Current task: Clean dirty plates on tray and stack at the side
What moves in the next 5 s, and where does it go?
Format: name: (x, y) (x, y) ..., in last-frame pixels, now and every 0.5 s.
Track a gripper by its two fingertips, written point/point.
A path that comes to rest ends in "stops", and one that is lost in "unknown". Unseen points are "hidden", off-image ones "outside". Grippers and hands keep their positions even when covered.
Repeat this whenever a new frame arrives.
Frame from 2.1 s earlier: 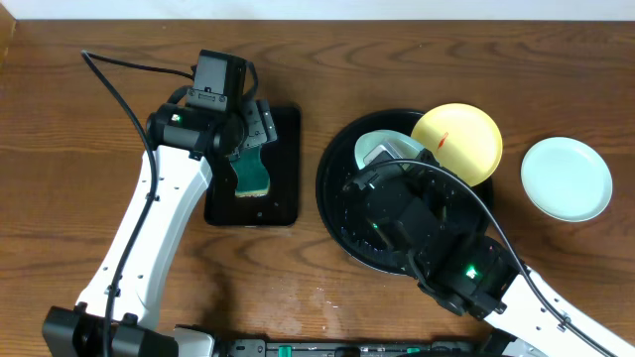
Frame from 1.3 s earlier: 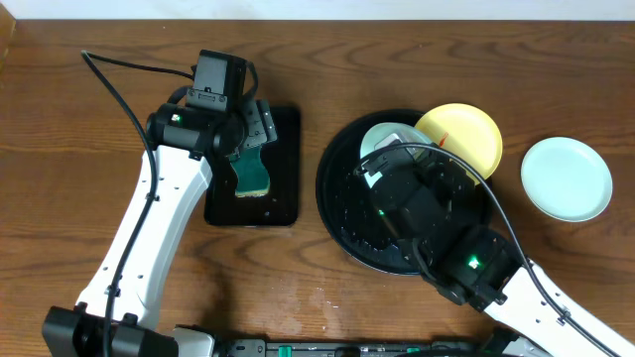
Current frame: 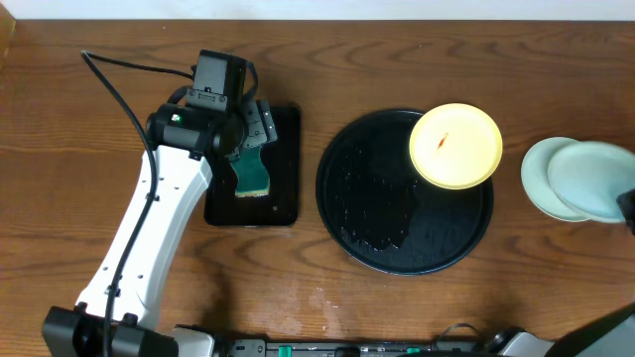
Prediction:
pale green plate: (595, 181) (566, 177) stops
yellow plate: (455, 146) (455, 146) (455, 146) (457, 147) (430, 169) (401, 190) (397, 193) stops
robot's left gripper: (228, 125)/(271, 115) (228, 125)/(271, 115) (228, 125)/(271, 115) (228, 125)/(271, 115) (228, 125)/(271, 115) (228, 125)/(271, 115) (235, 133)/(277, 124) (238, 161)/(271, 154) (246, 174)/(269, 170) (247, 178)/(266, 174) (236, 156)/(259, 152)
robot's right gripper: outside (596, 174)/(611, 191) (507, 134)/(529, 139) (503, 146)/(504, 146) (487, 158)/(487, 158) (439, 183)/(439, 183) (431, 193)/(450, 191) (438, 197)/(438, 197) stops

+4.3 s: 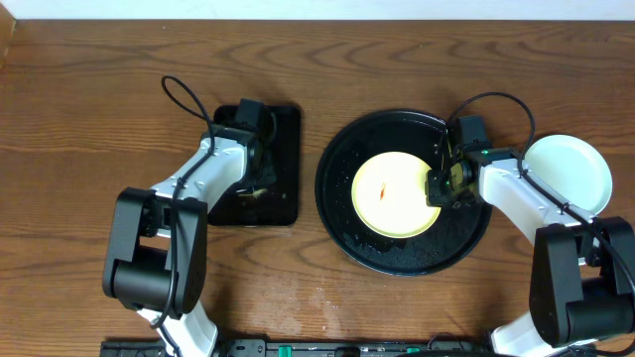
green and yellow sponge: (251, 174) (253, 178) (255, 183) (271, 182) (343, 162) (369, 185) (381, 194) (380, 190) (400, 203) (376, 200) (358, 185)
robot's left gripper: (251, 175)/(254, 175) (236, 160)/(260, 157) (253, 163)/(255, 163) (259, 165)/(262, 165) (353, 150)/(355, 150) (402, 191)/(404, 191) (356, 183)/(358, 184) (384, 181)/(386, 181) (410, 200)/(413, 200) (365, 193)/(367, 194) (350, 178)/(352, 178)

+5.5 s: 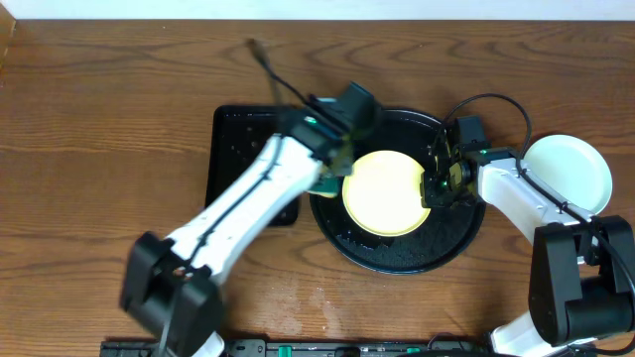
yellow plate: (387, 193) (387, 193) (385, 196) (412, 167) (413, 167) (402, 171) (391, 160) (390, 158) (389, 157) (388, 156) (393, 154)
green and yellow sponge: (329, 175) (250, 177) stops
robot's left gripper: (322, 157)/(325, 157) (237, 154)/(251, 149) (242, 141)/(269, 134) (229, 128)/(271, 117) stops
robot's right gripper: (430, 199)/(430, 199) (430, 198)/(430, 198) (428, 197)/(428, 197) (460, 158)/(460, 158) (459, 153)/(459, 153) (439, 154)/(439, 154) (428, 157)/(428, 157) (424, 156)/(424, 156) (424, 155)/(424, 155) stops

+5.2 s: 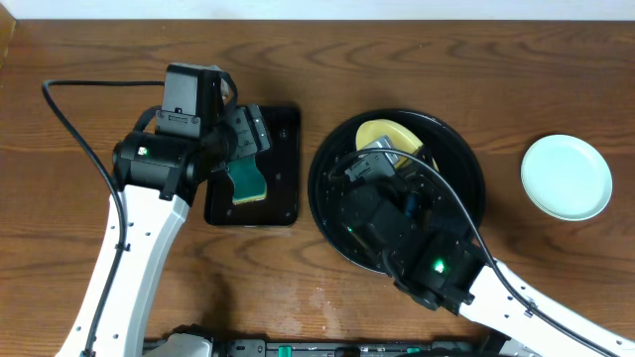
yellow plate: (396, 153) (447, 150) (545, 142) (565, 175) stops
robot's right gripper: (424, 149)/(424, 149) (460, 152)/(460, 152) (590, 172)/(590, 172) (602, 192)/(619, 217) (552, 139)/(577, 156) (440, 162)/(486, 160) (435, 173)/(482, 170) (449, 208)/(503, 192) (443, 215)/(497, 197) stops

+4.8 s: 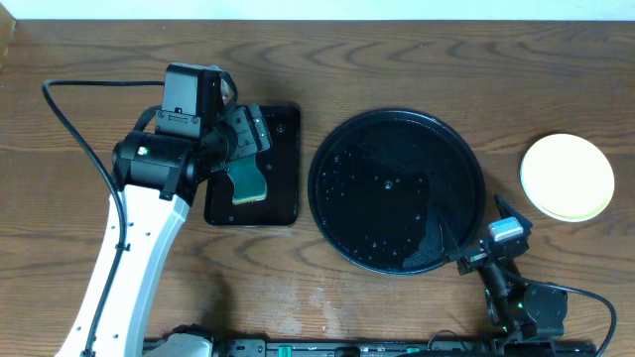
robot's left gripper: (229, 128)/(272, 117) (215, 121)/(260, 111) (162, 150)/(211, 142) (156, 197)/(201, 191) (168, 200)/(210, 194) stops

